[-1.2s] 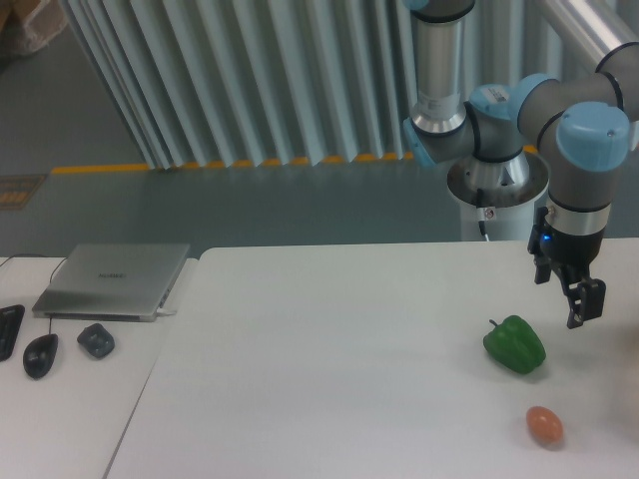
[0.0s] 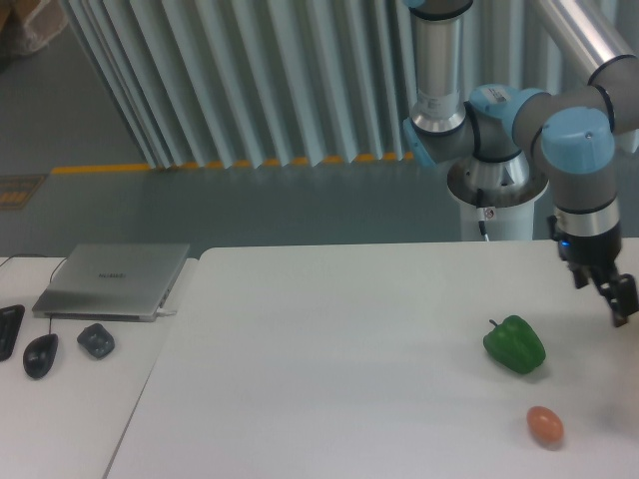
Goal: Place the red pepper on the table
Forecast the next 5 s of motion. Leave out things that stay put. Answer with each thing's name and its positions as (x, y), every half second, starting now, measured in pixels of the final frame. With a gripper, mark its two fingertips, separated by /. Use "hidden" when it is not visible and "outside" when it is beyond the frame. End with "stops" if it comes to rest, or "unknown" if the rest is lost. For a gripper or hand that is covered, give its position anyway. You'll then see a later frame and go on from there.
gripper: (620, 320)/(583, 285) outside outside outside outside outside outside outside outside outside outside

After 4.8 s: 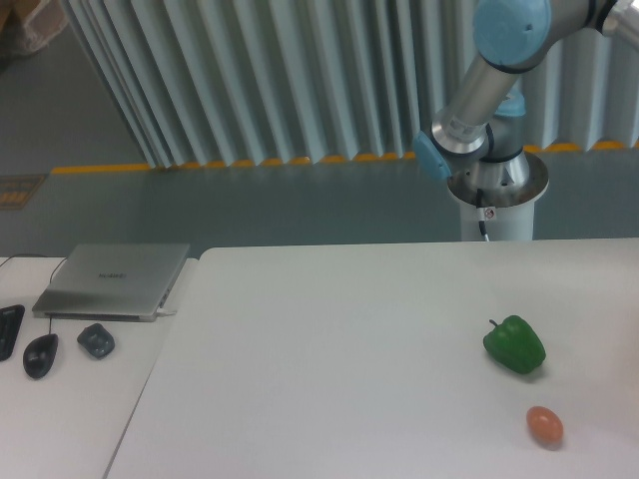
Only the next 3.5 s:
red bell pepper: hidden hidden hidden (520, 374) (500, 384) (481, 394) (472, 399) (472, 400)
gripper: outside outside outside/(625, 323) (565, 367)/(534, 353) (508, 388)/(481, 378) (493, 400)/(468, 390) (493, 401)/(455, 384) (501, 394)/(453, 374)

